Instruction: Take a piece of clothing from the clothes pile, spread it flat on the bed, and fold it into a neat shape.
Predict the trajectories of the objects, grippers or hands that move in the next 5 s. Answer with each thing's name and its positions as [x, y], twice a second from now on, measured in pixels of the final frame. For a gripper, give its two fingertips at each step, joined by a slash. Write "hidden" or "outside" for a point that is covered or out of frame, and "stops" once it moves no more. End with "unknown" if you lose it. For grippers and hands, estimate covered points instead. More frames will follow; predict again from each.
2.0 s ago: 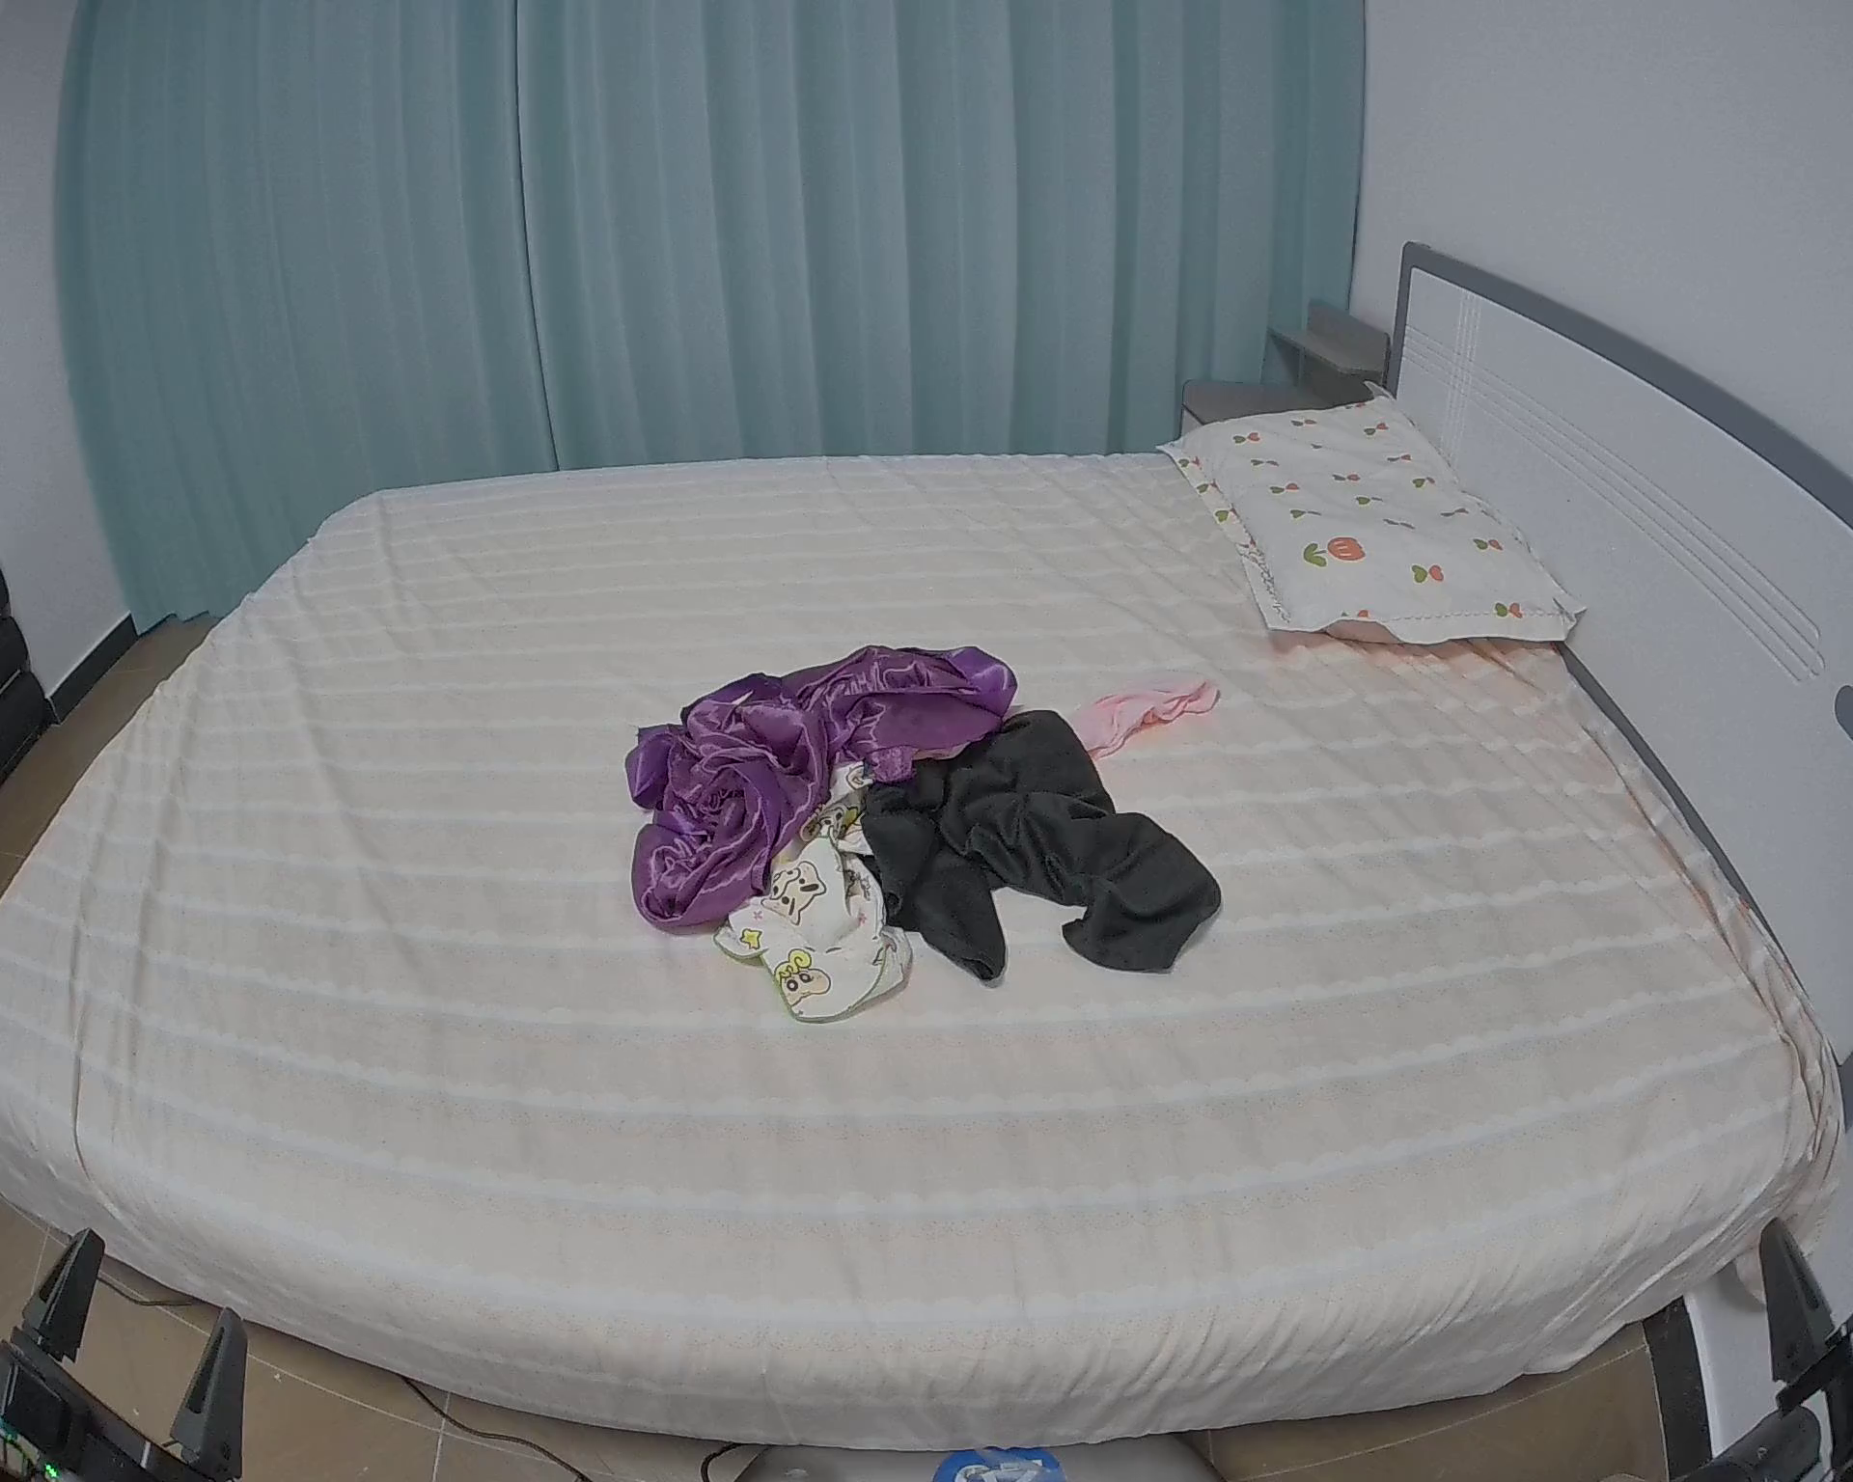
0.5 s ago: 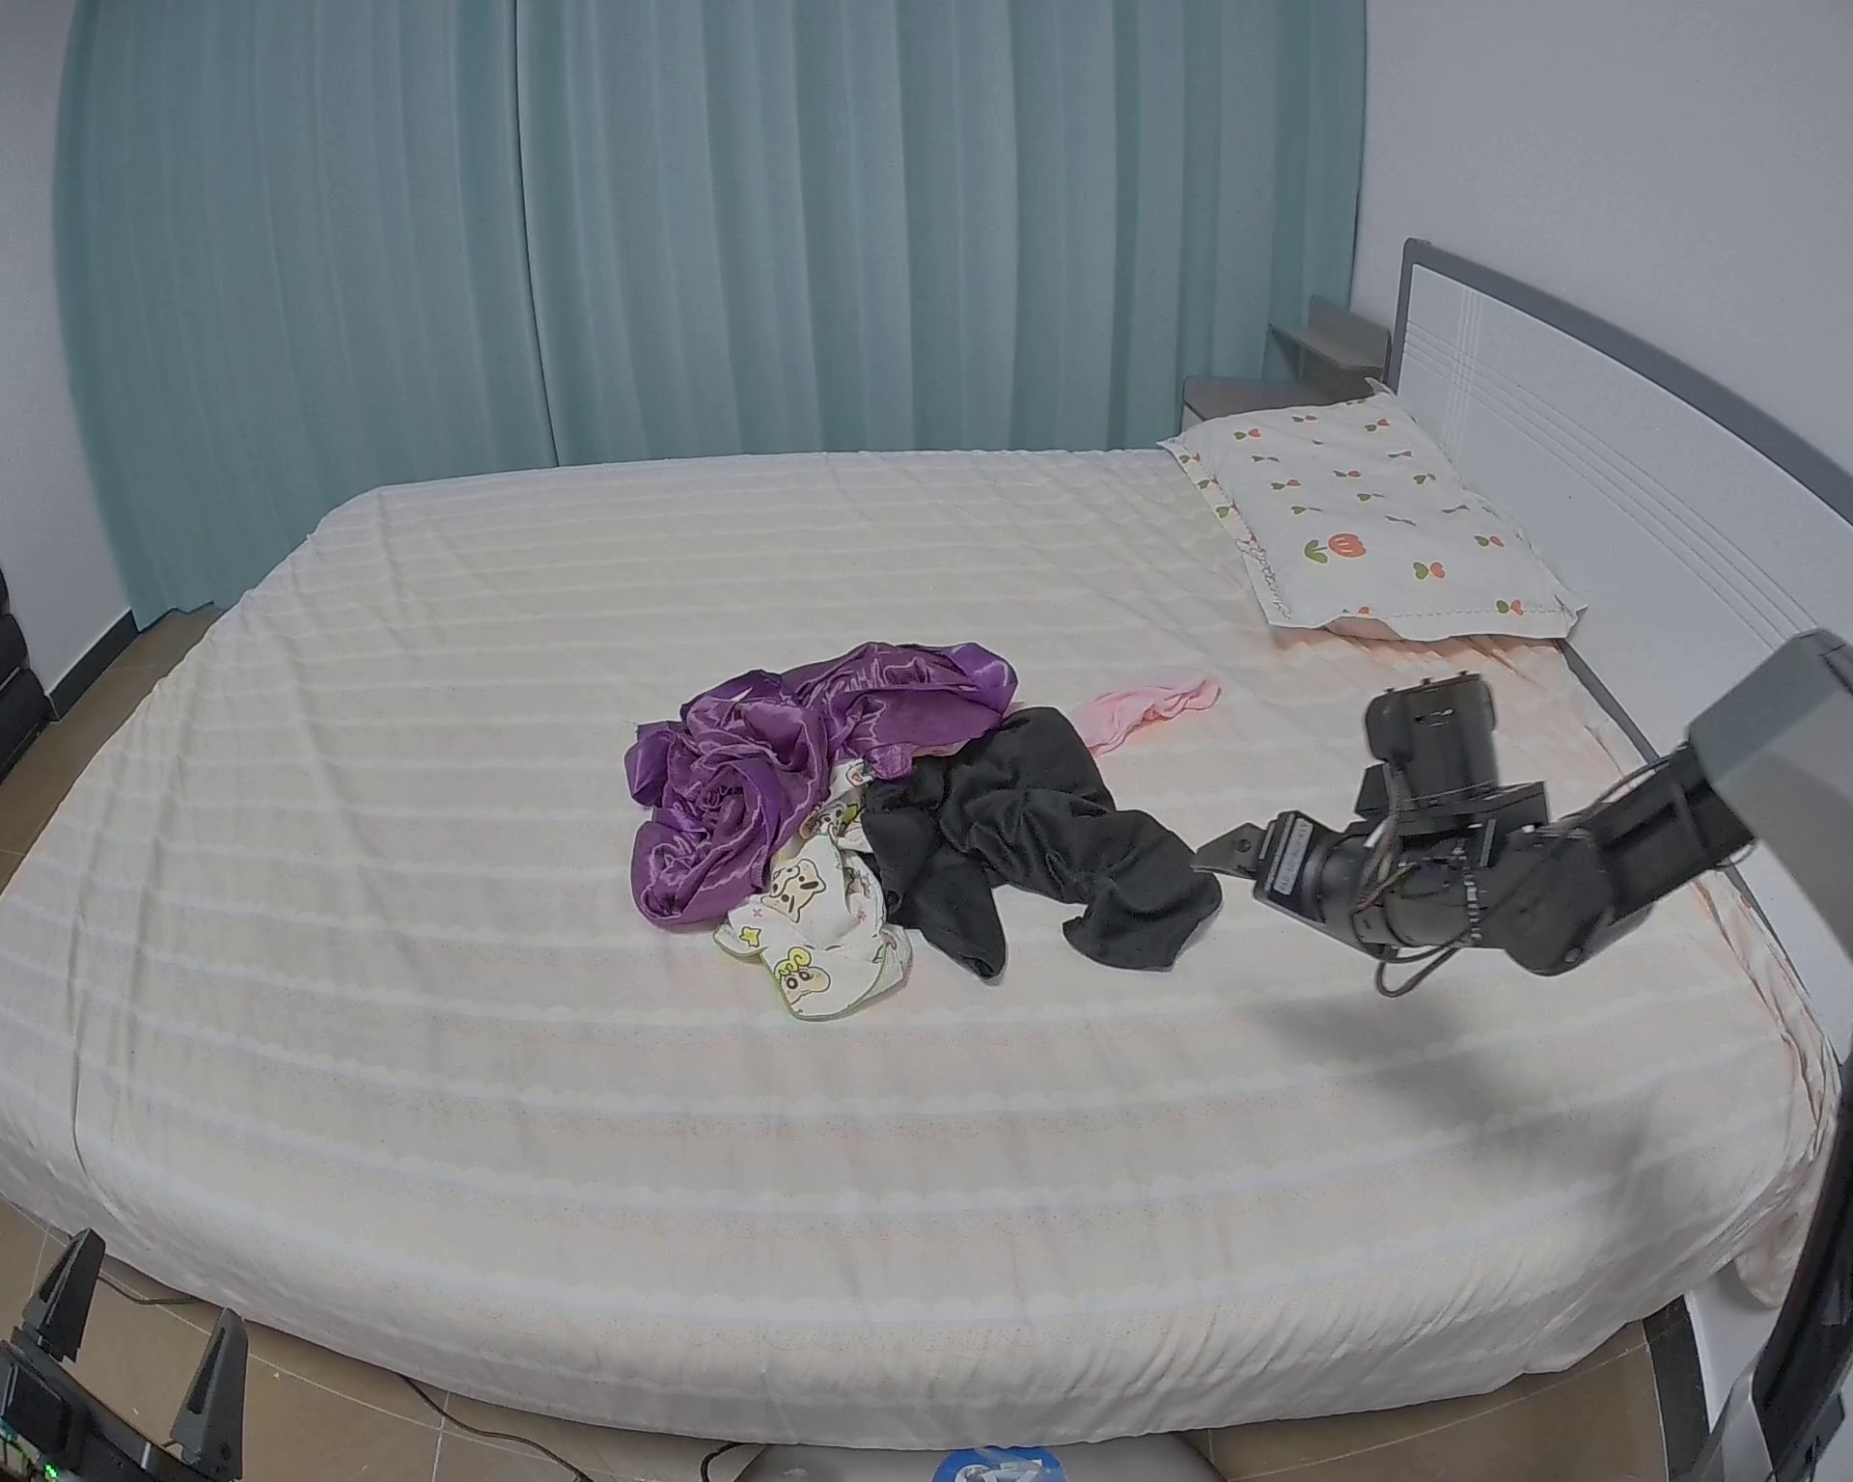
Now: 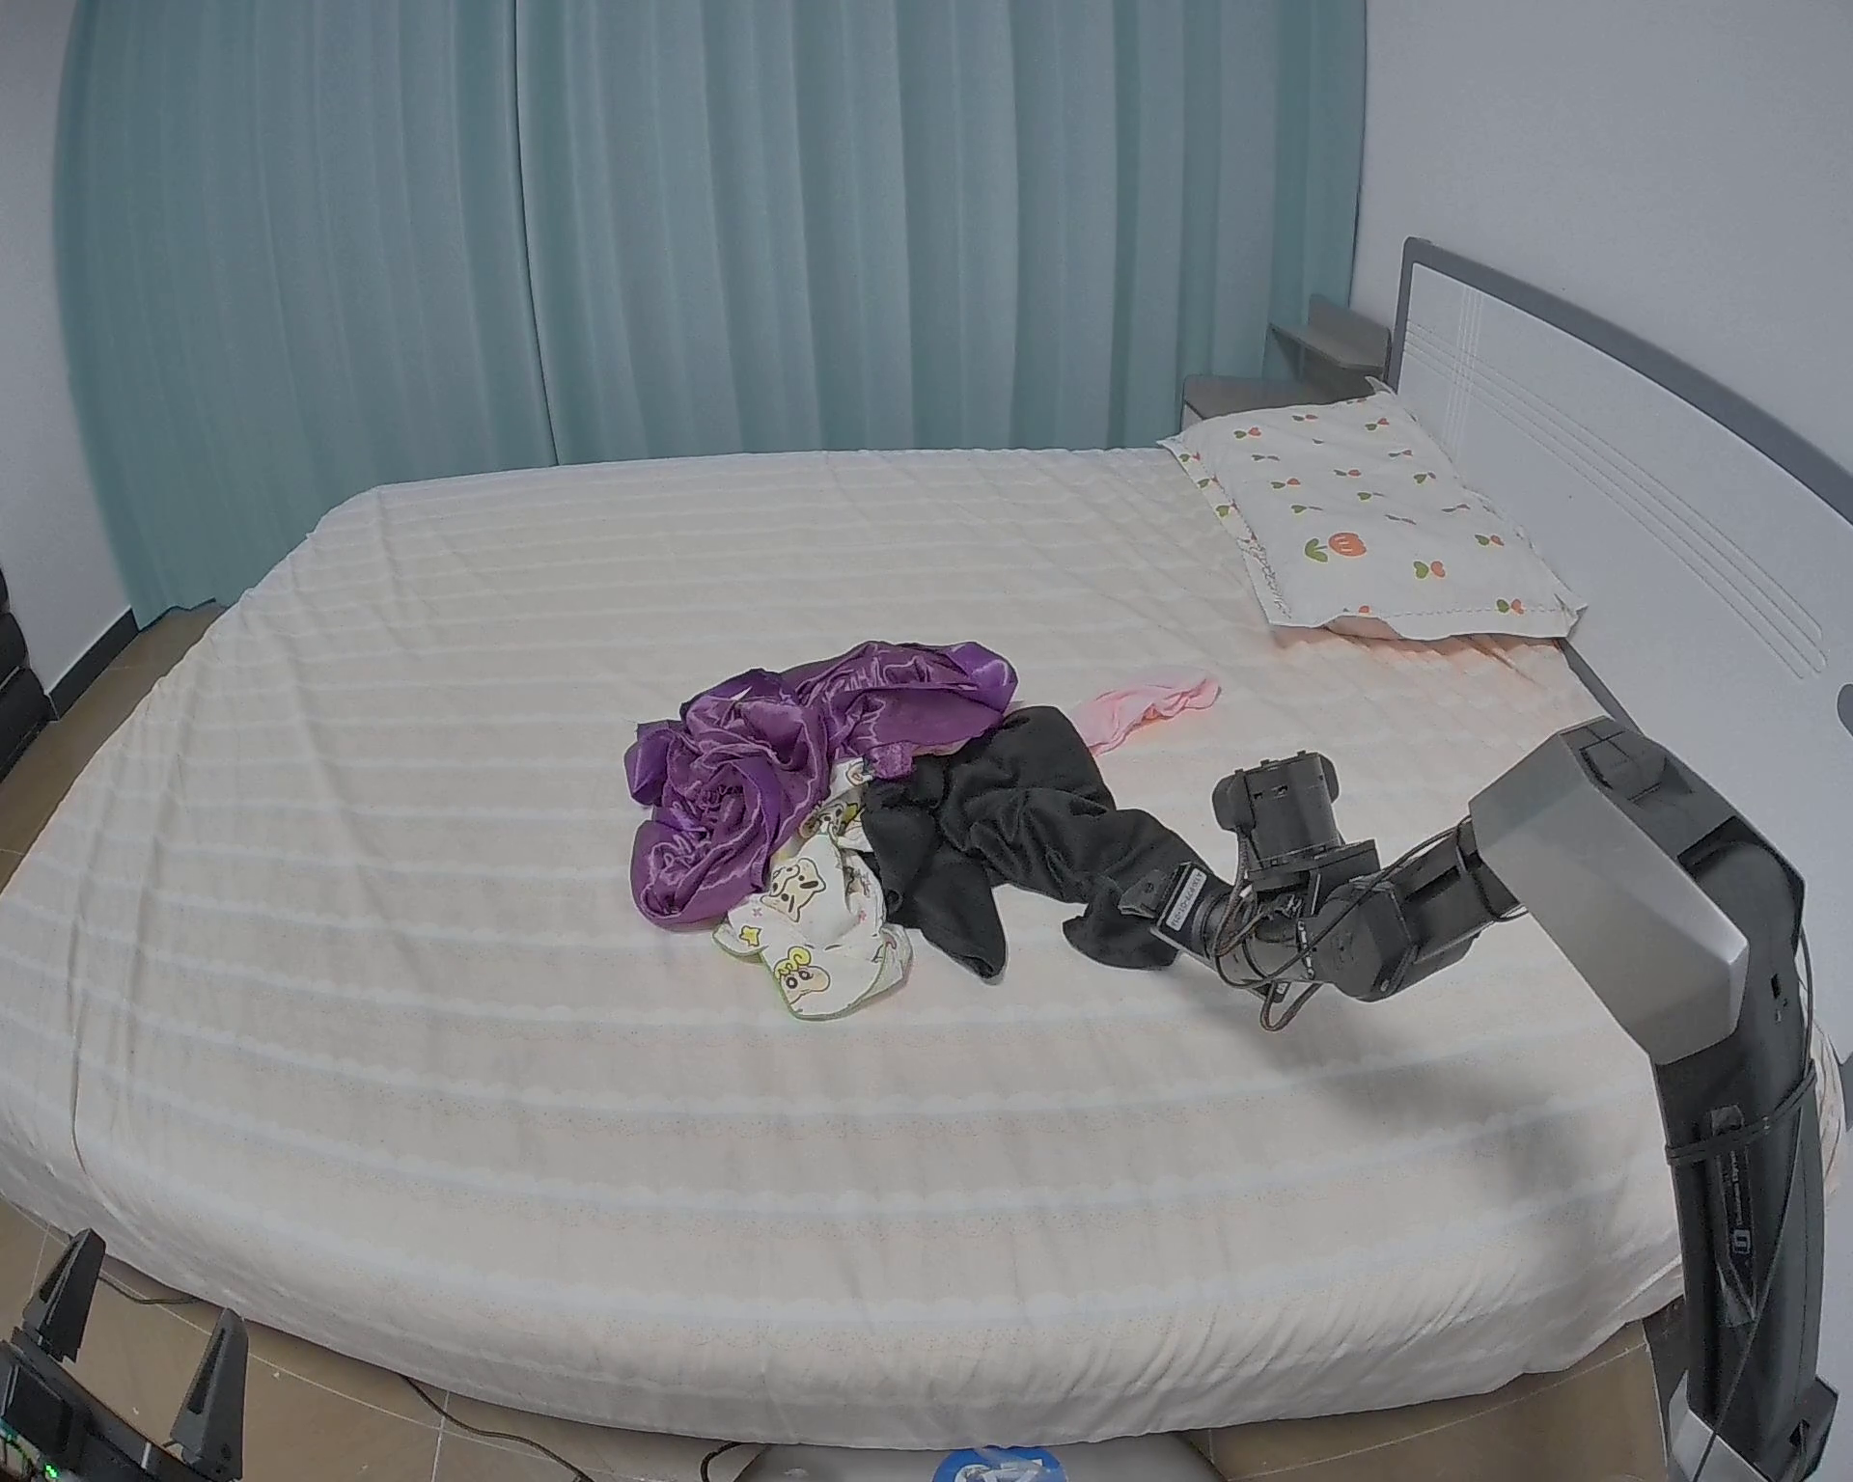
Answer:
black T-shirt: [1031, 837] [1031, 837] [1031, 837] [1032, 845] [1037, 853] [1046, 863] [1060, 877] [1072, 887] [1074, 889] [1076, 885] [1091, 876]
robot's left gripper: [97, 1236]/[231, 1314] [98, 1236]/[230, 1314] [97, 1236]/[231, 1315] [37, 1159]/[155, 1236] [187, 1035]/[317, 1082] [490, 990]/[640, 980] [785, 968]/[924, 938] [906, 980]/[1029, 945] [933, 979]/[1024, 946] [959, 985]/[966, 982] [921, 798]/[929, 792]
robot's right gripper: [1130, 896]/[1227, 958] [1106, 858]/[1193, 918] [1146, 917]/[1151, 920] [1170, 954]/[1175, 958] [1190, 937]/[1195, 941] [1206, 935]/[1210, 940] [1238, 963]/[1243, 967] [1249, 967]/[1253, 971] [1250, 962]/[1254, 967] [1251, 945]/[1255, 950] [1281, 787]/[1284, 792]

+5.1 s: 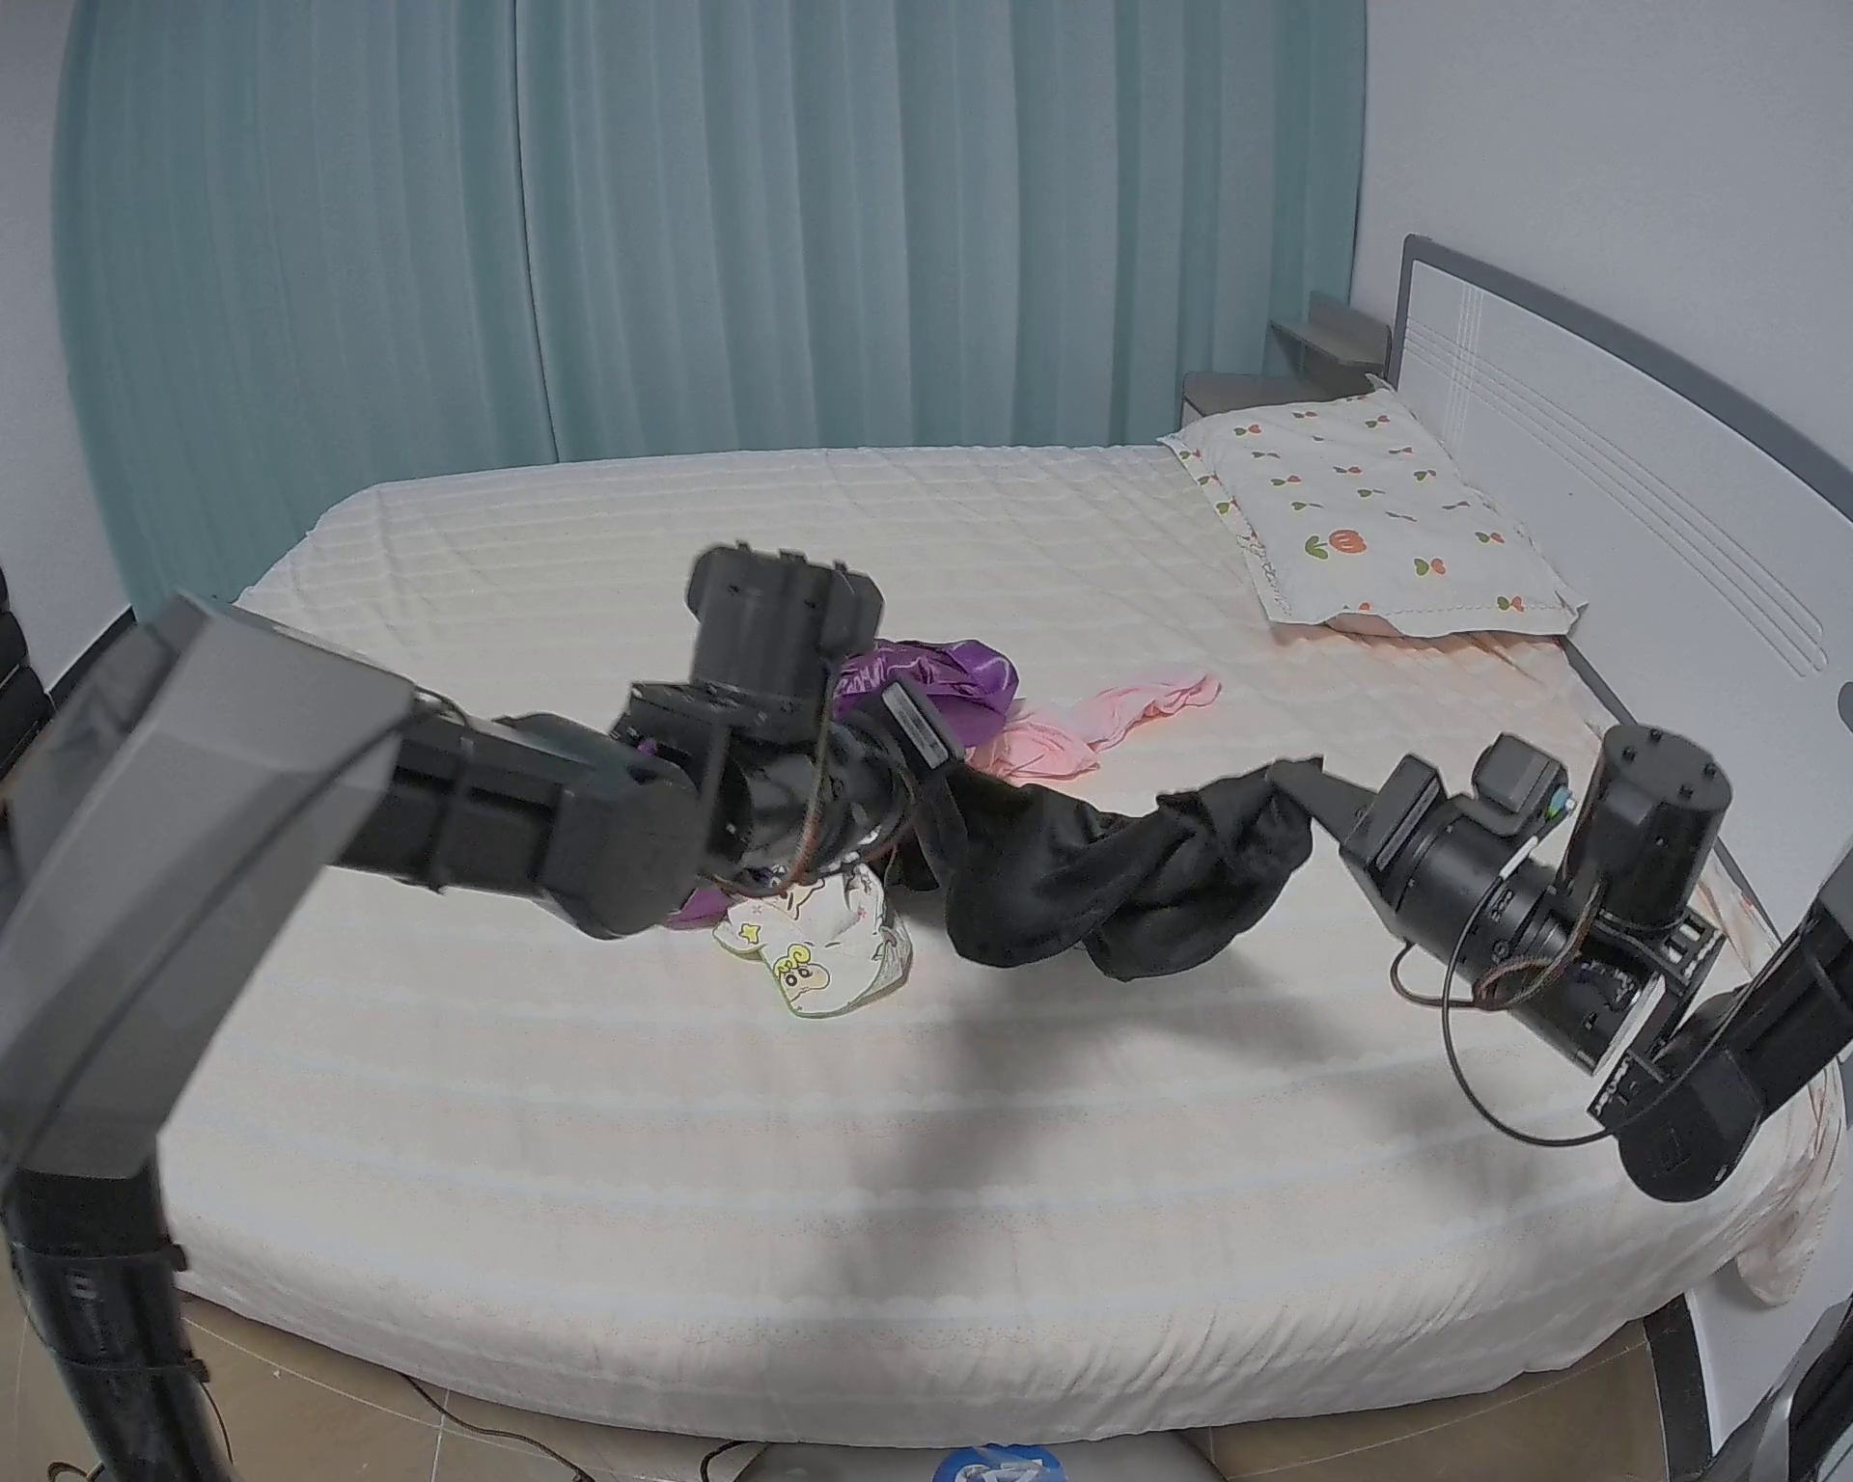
black T-shirt: [1094, 874] [1083, 903] [1039, 968] [1025, 945] [1011, 927] [1001, 934] [971, 933] [949, 938] [932, 938] [935, 948] [976, 969]
robot's left gripper: [903, 730]/[911, 723] [794, 781]/[802, 772] [768, 890]/[776, 882] [756, 883]/[764, 875] [701, 855]/[708, 846] [665, 843]/[672, 834] [610, 806]/[617, 796] [571, 789]/[577, 779] [533, 785]/[539, 775] [547, 825]/[552, 815] [566, 872]/[572, 862]
robot's right gripper: [1290, 718]/[1293, 723] [1249, 690]/[1253, 694] [1165, 759]/[1169, 763] [1173, 741]/[1177, 745] [1179, 708]/[1183, 712] [1149, 693]/[1154, 697] [1121, 651]/[1126, 656] [1109, 628]/[1114, 632] [1096, 627]/[1101, 631] [1112, 678]/[1117, 682] [1216, 693]/[1220, 697]

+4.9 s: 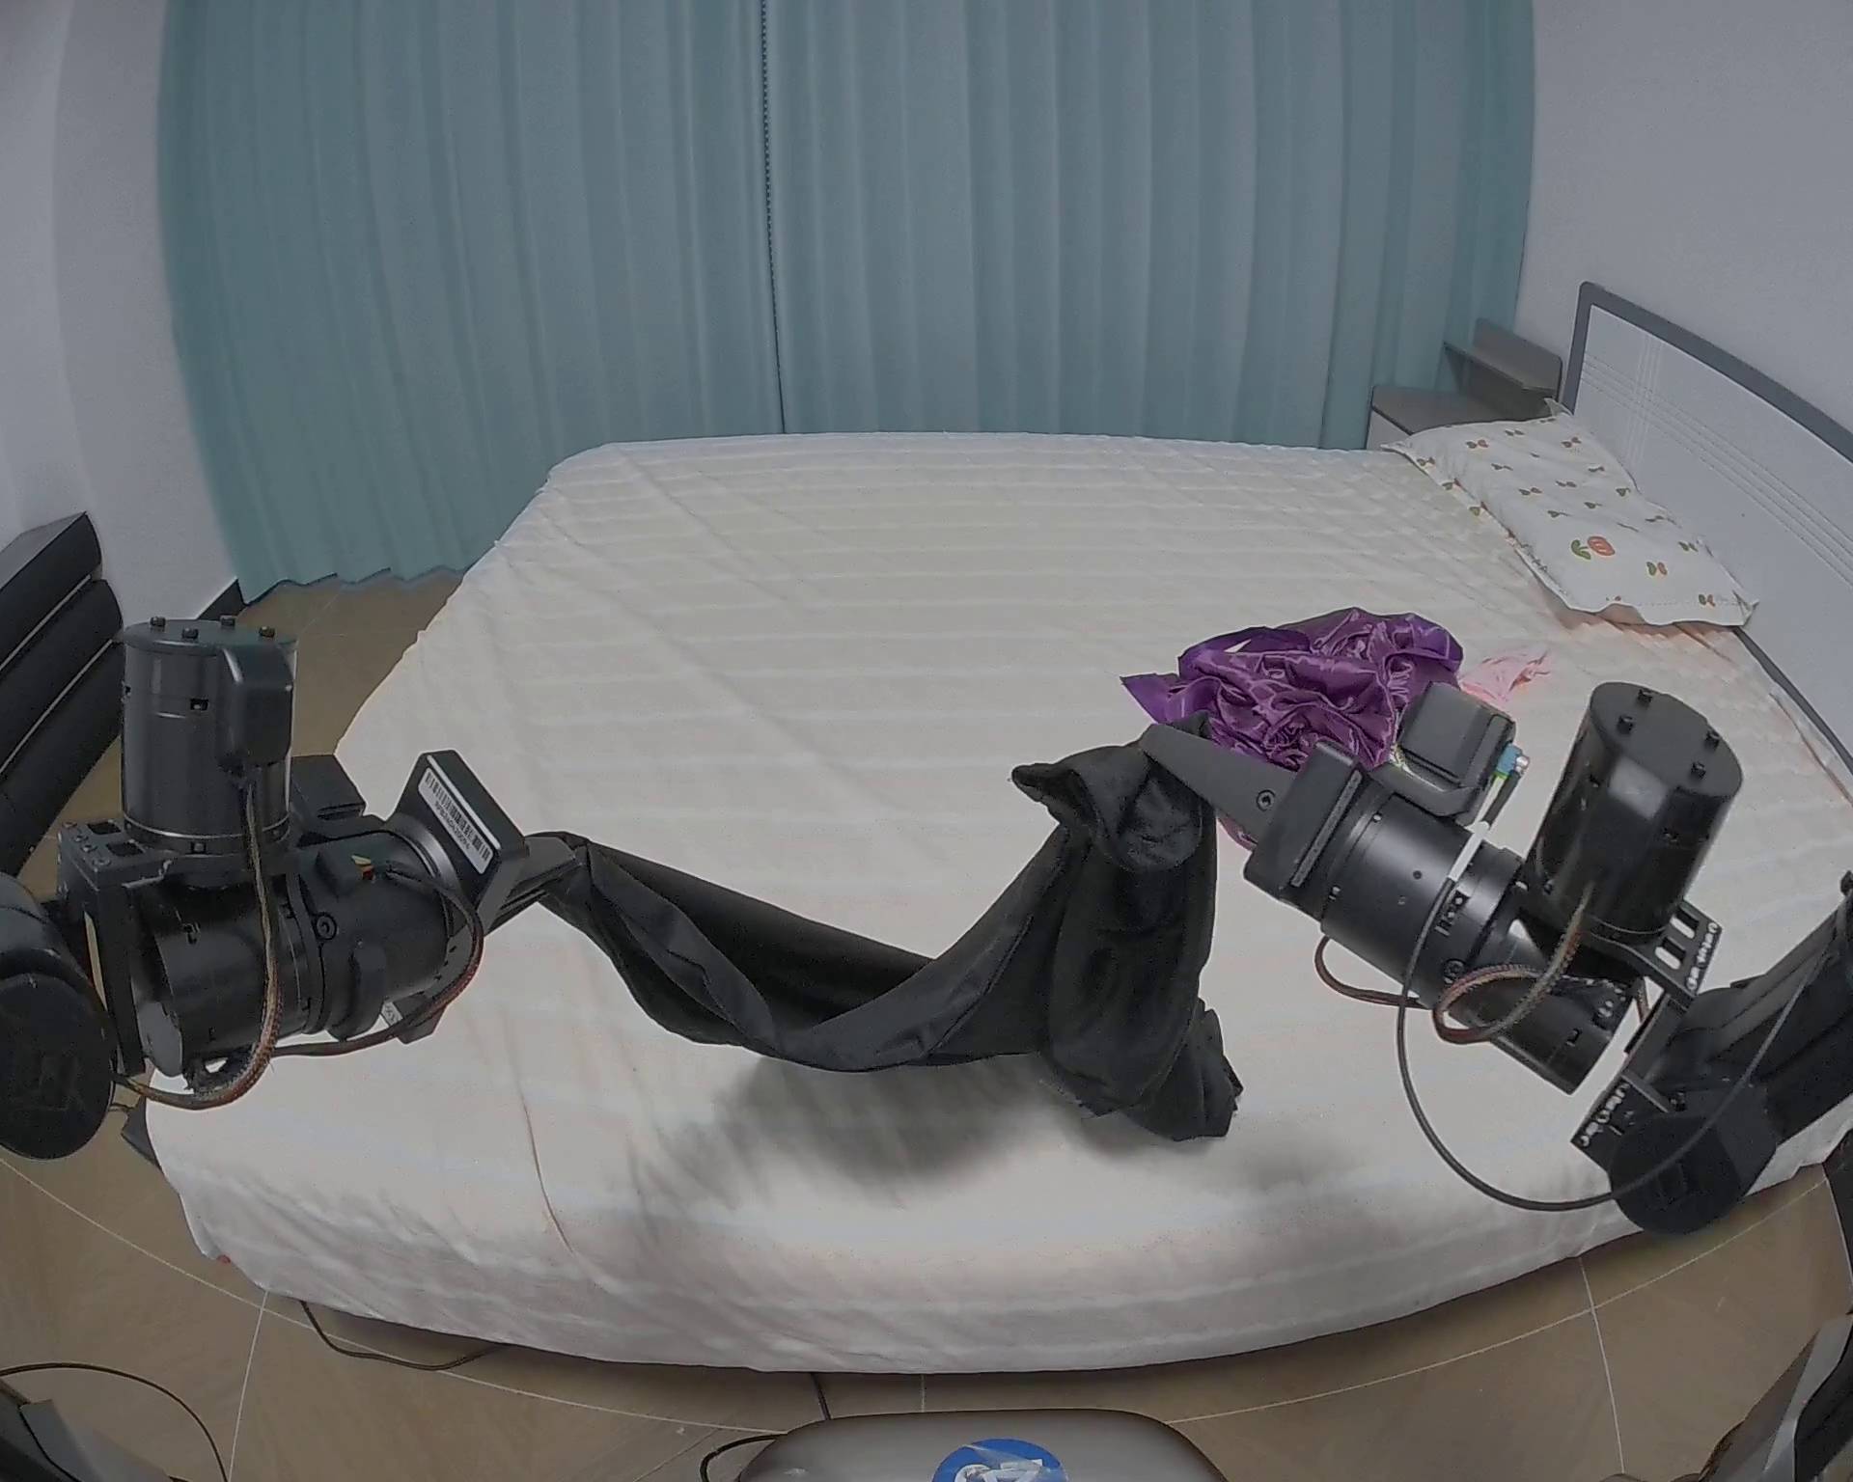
black T-shirt: [955, 978] [1057, 932] [1044, 889] [1031, 848] [1006, 909] [978, 996] [957, 1069] stops
robot's left gripper: [568, 873]/[574, 864] [521, 734]/[526, 722] [503, 591]/[507, 576] [513, 546]/[517, 533] [592, 544]/[595, 534] [629, 633]/[632, 624] [615, 771]/[662, 653] [572, 837]/[624, 724] [563, 926]/[618, 808] [538, 982]/[590, 855] [530, 1014]/[586, 889]
robot's right gripper: [1176, 723]/[1180, 726] [1451, 467]/[1452, 474] [1476, 250]/[1478, 259] [1407, 240]/[1409, 248] [1287, 369]/[1290, 375] [1218, 517]/[1222, 522] [1163, 659]/[1245, 723] [1236, 773]/[1326, 817] [1215, 847]/[1306, 885] [1184, 940]/[1228, 947] [1265, 866]/[1270, 868]

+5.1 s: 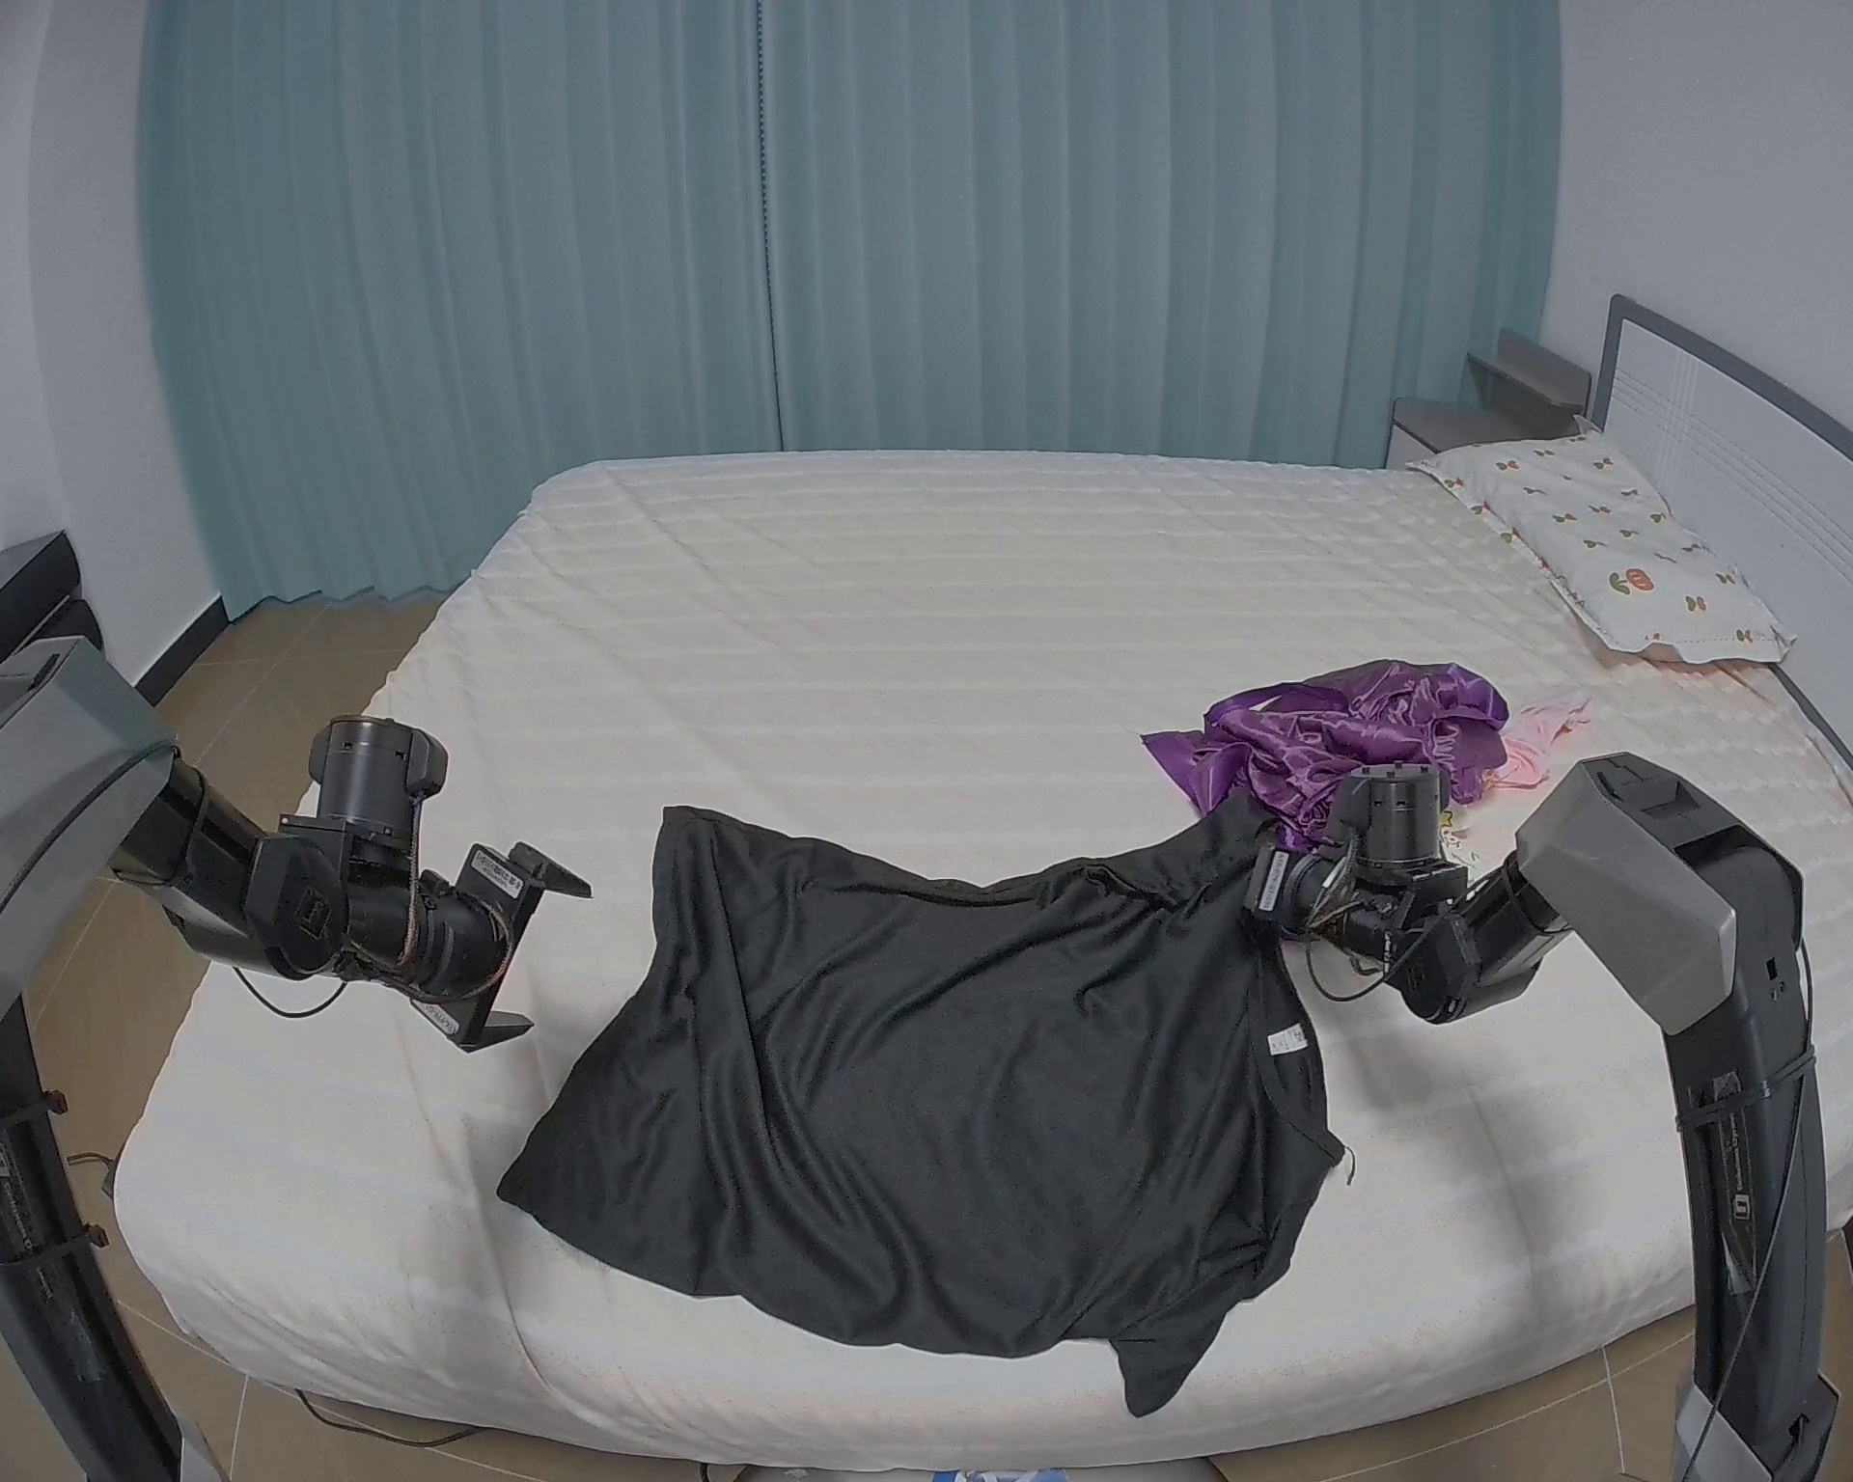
black T-shirt: [955, 1083] [958, 1083] [958, 1083] [958, 1083] [958, 1083] [953, 1083] [941, 1080] [926, 1036] [929, 1019] stops
robot's left gripper: [526, 1020]/[583, 896] [500, 1087]/[578, 981] [476, 1154]/[566, 1063] [486, 1176]/[584, 1102] [514, 1189]/[595, 1133] [533, 1194]/[539, 1190] [513, 1241]/[521, 1237] [481, 1193]/[488, 1189] [469, 1129]/[474, 1124] [482, 1121]/[487, 1115] [482, 1121]/[487, 1116]
robot's right gripper: [1283, 853]/[1288, 854] [1258, 862]/[1347, 894] [1314, 940]/[1404, 975] [1322, 1050]/[1412, 1083] [1290, 1117]/[1381, 1146] [1242, 1145]/[1334, 1166] [1302, 1040]/[1307, 1042] [1282, 905]/[1286, 907] [1227, 916]/[1292, 945] [1241, 992]/[1325, 1031] [1238, 1076]/[1245, 1078]

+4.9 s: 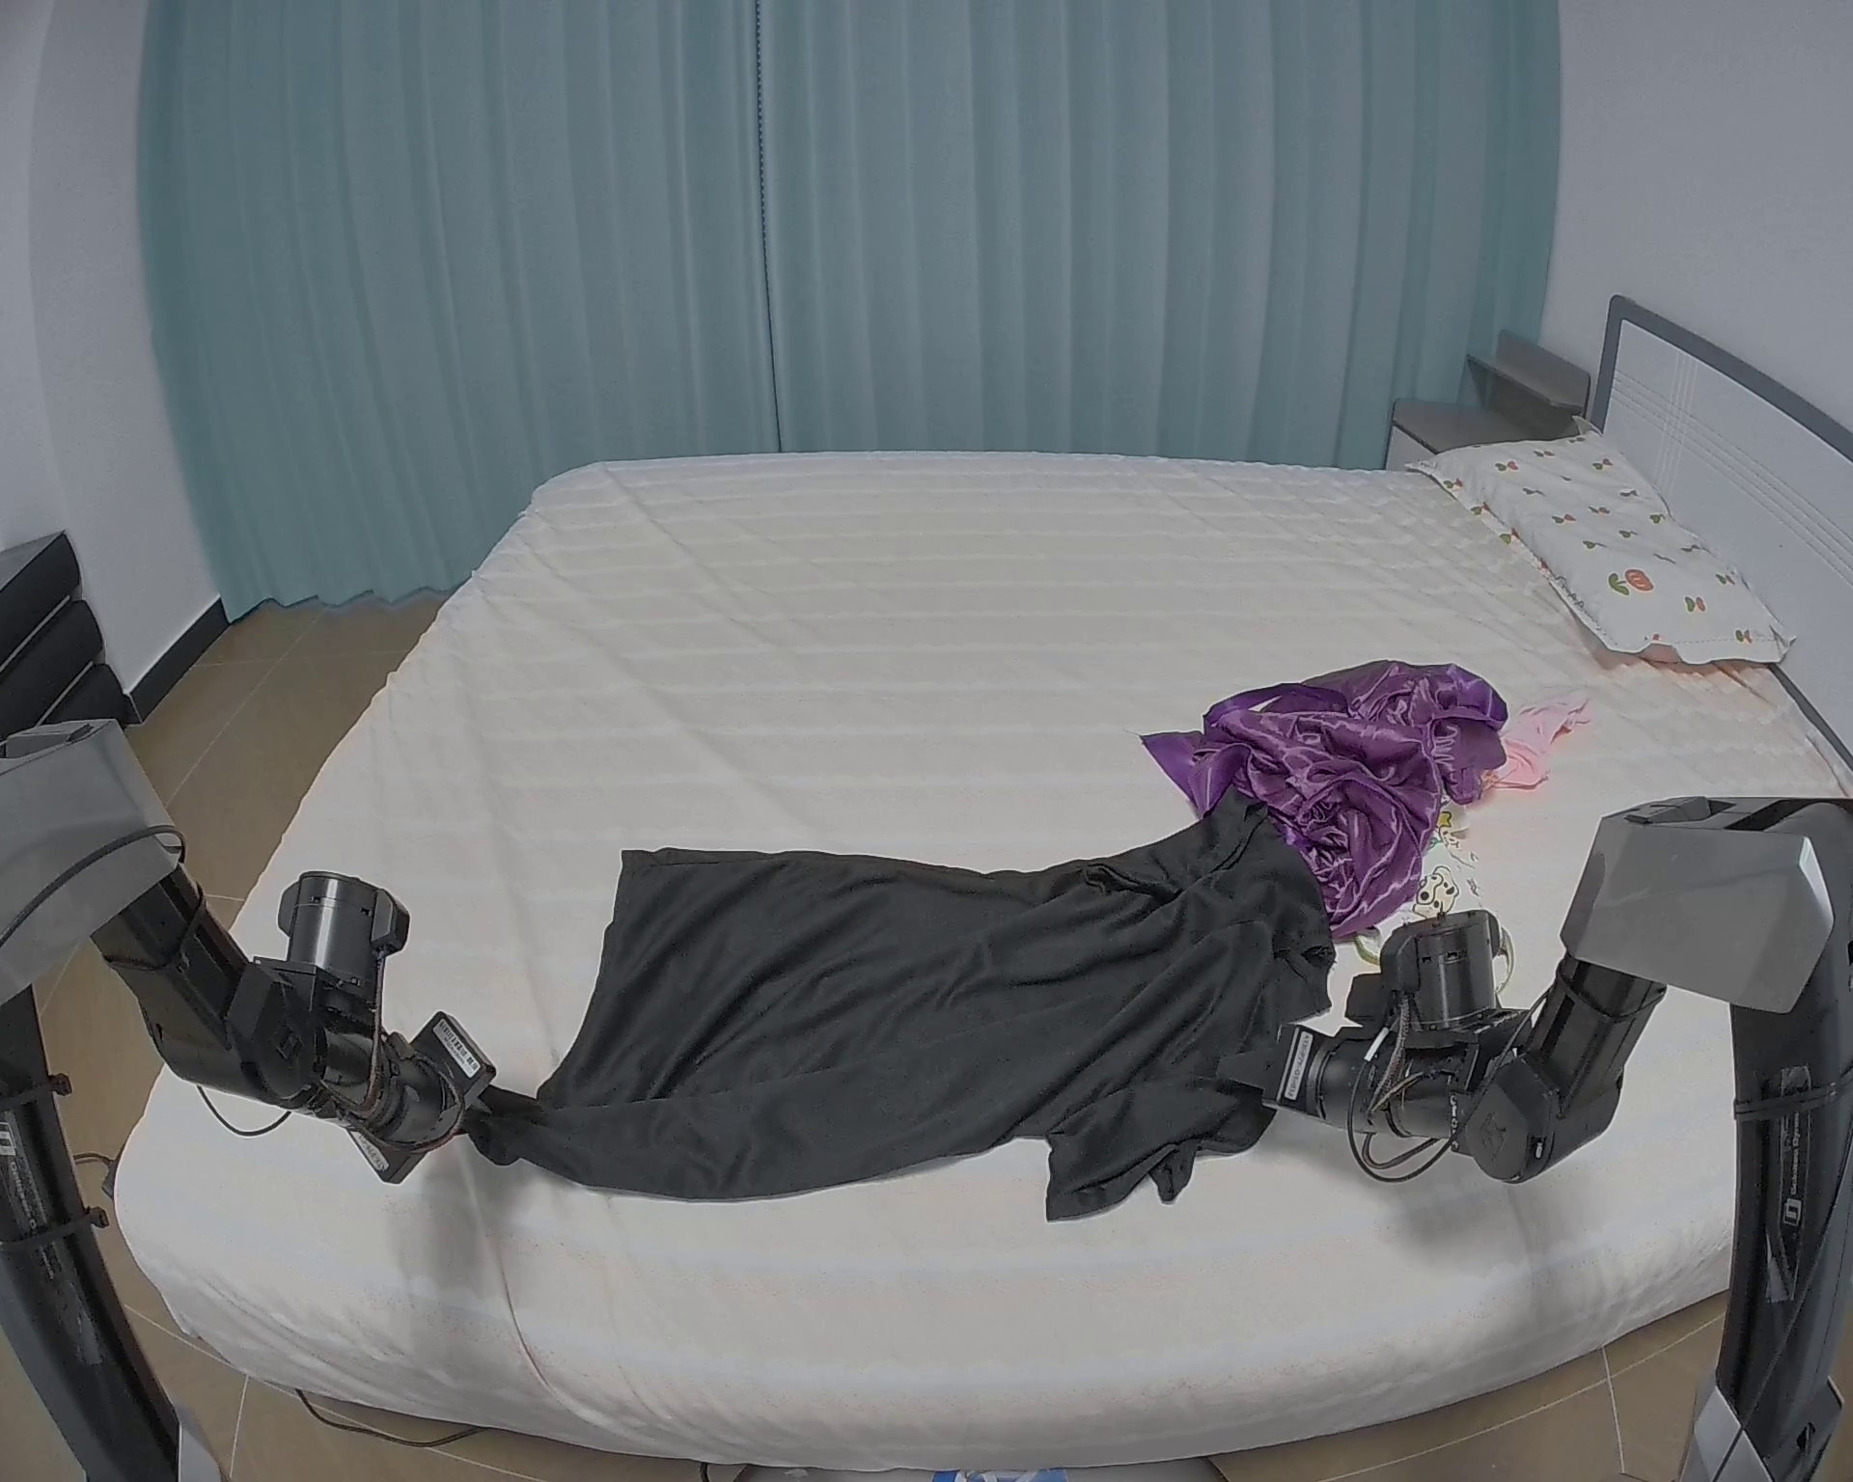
black T-shirt: [929, 1019] [929, 1022] [944, 1088] [953, 1135] [950, 1166] [950, 1172] [950, 1170] [998, 1133] [1043, 1119] [1045, 1139] [1045, 1158]
robot's left gripper: [482, 1119]/[487, 1113] [474, 1157]/[480, 1152] [435, 1255]/[442, 1253] [401, 1311]/[409, 1310] [394, 1351]/[458, 1356] [396, 1274]/[524, 1245] [429, 1220]/[541, 1160] [427, 1222]/[538, 1162] [439, 1211]/[546, 1141] [457, 1198]/[559, 1116] [498, 1185]/[592, 1087]
robot's right gripper: [1231, 1065]/[1257, 1074] [1290, 1088]/[1295, 1090] [1411, 1172]/[1417, 1172] [1482, 1213]/[1486, 1212] [1442, 1240]/[1500, 1233] [1385, 1069]/[1471, 1091] [1305, 1033]/[1393, 1073] [1303, 1038]/[1395, 1078] [1293, 1019]/[1383, 1067] [1276, 947]/[1361, 1023] [1205, 857]/[1284, 942]

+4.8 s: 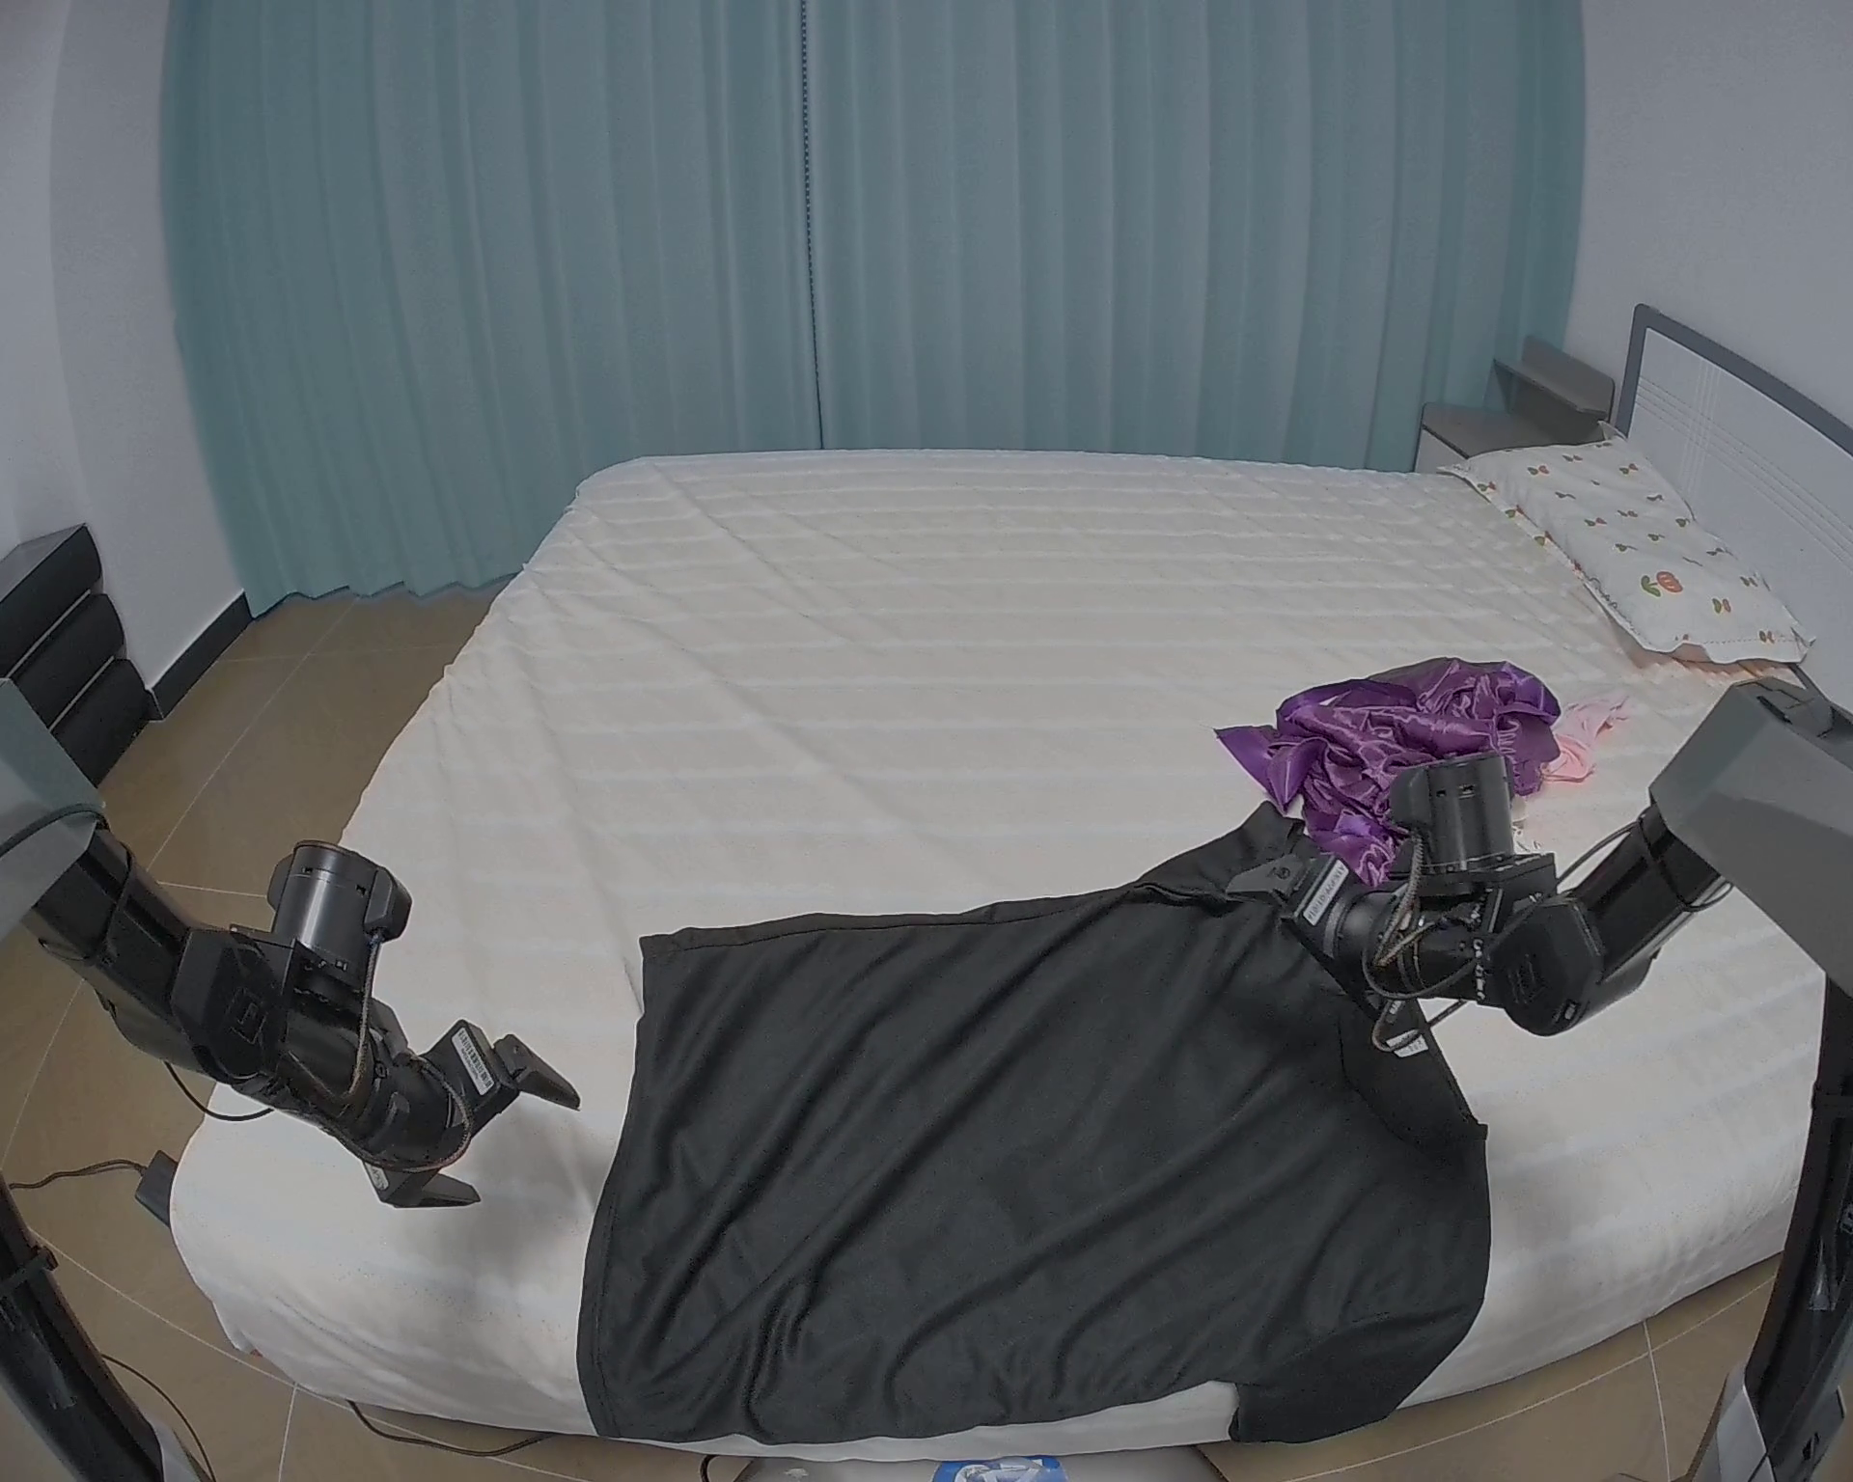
black T-shirt: [1045, 1158] [1045, 1158] [1045, 1158] [1018, 1166] [1007, 1169] [1007, 1169] [1004, 1184] [1000, 1198] [987, 1208] [978, 1194] [976, 1166]
robot's left gripper: [483, 1191]/[580, 1099] [520, 1177]/[609, 1071] [543, 1175]/[630, 1062] stops
robot's right gripper: [1230, 872]/[1309, 959] [1190, 850]/[1268, 934] [1188, 845]/[1263, 928] [1178, 843]/[1252, 924] [1195, 870]/[1200, 875] [1187, 827]/[1194, 836] [1138, 822]/[1212, 899] [1152, 838]/[1224, 919] [1148, 852]/[1222, 932] [1142, 856]/[1216, 936] [1132, 854]/[1206, 933]

